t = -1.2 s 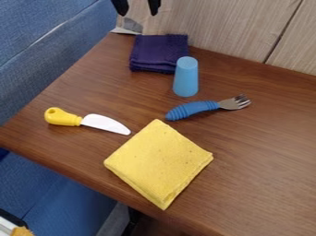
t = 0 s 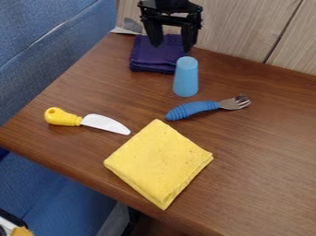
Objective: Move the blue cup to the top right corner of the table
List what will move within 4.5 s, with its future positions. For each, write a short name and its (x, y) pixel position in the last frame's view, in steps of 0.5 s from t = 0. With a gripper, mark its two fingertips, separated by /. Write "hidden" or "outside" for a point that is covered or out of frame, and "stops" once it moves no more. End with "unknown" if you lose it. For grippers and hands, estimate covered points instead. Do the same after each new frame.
blue cup: (186, 77) (185, 77) (183, 76) (183, 75) (203, 60) (248, 44) (279, 74) (282, 76) stops
black robot gripper: (157, 46)/(187, 52) (166, 59)/(195, 66) (168, 73)/(195, 80) (170, 73)/(194, 81) (189, 59)/(215, 66) (234, 43)/(261, 49) (265, 73)/(291, 81) (265, 72)/(294, 83) (261, 57)/(294, 68) (258, 43)/(293, 53)

